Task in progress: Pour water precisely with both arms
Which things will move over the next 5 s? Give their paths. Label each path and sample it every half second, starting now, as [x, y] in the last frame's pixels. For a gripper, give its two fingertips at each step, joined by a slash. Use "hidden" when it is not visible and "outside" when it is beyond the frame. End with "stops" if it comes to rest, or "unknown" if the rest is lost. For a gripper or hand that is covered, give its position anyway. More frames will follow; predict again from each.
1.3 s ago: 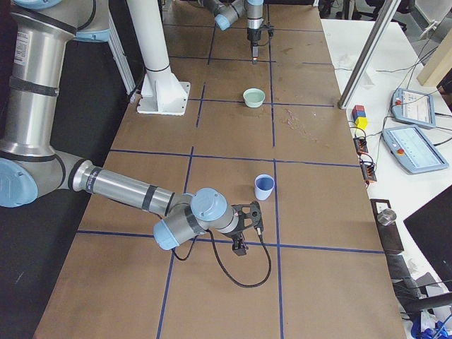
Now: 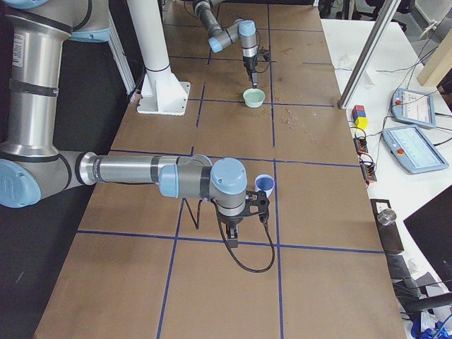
pale green bowl: [254, 97] [254, 97] [254, 97] [256, 91] [262, 72] [268, 54] [267, 42] [263, 34] [260, 29] [260, 30] [258, 32]
robot's left gripper: [252, 81]/[256, 88] [251, 88]/[254, 94] [252, 92]/[253, 93] [255, 89]/[255, 89] [261, 72]/[261, 72] [269, 49]/[270, 50] [269, 30]/[269, 30] [263, 22]/[263, 22] [261, 25]/[261, 25] [261, 26]/[261, 26] [260, 28]/[260, 28]

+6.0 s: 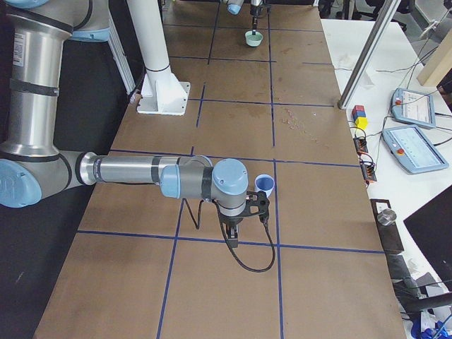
robot's left gripper: [255, 34]/[255, 34] [254, 35]/[254, 36] [254, 35]/[254, 36] [257, 30]/[256, 34] [262, 20]/[260, 25] [264, 2]/[261, 7] outside outside stops
robot's right gripper: [231, 217]/[233, 242] [231, 217]/[233, 242] [231, 216]/[233, 242] [232, 216]/[233, 242] [231, 216]/[233, 242] [231, 216]/[233, 242] [233, 215]/[235, 240] [233, 214]/[235, 240] [230, 216]/[232, 241] [219, 221]/[220, 246] [225, 216]/[228, 241]

